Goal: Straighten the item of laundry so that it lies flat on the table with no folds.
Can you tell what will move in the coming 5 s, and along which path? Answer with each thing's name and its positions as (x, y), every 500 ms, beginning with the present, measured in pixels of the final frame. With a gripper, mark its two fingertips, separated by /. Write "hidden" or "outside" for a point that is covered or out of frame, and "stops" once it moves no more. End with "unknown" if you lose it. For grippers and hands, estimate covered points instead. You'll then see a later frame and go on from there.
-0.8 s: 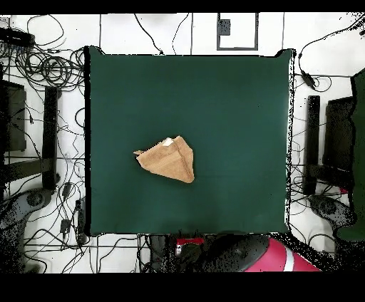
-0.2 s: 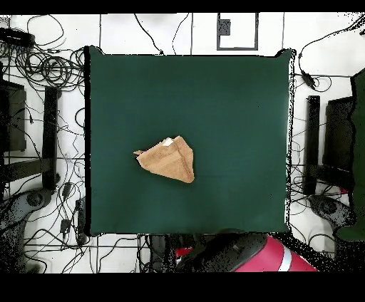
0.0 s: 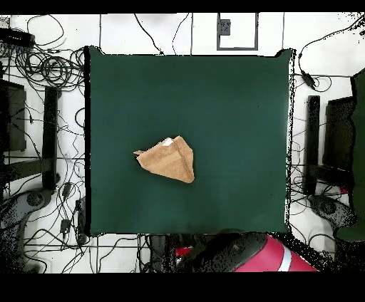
robot gripper: (179, 236)/(196, 235) (180, 233)/(197, 232) (188, 223)/(205, 222) (205, 207)/(222, 206) (210, 200)/(226, 199) (197, 204)/(214, 203) (182, 207)/(199, 205) (166, 208)/(183, 206) (157, 208)/(174, 206) (155, 207)/(171, 205) (155, 206)/(171, 203)

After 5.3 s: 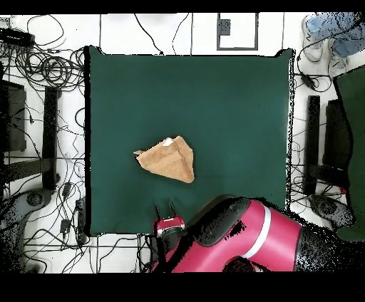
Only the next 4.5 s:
robot gripper: (156, 205)/(172, 202) (160, 206)/(175, 202) (162, 202)/(178, 198) (165, 197)/(181, 194) (167, 199)/(182, 196) (167, 199)/(182, 196) (167, 197)/(183, 194) (171, 193)/(186, 190) (173, 191)/(188, 188) (175, 189)/(189, 186)

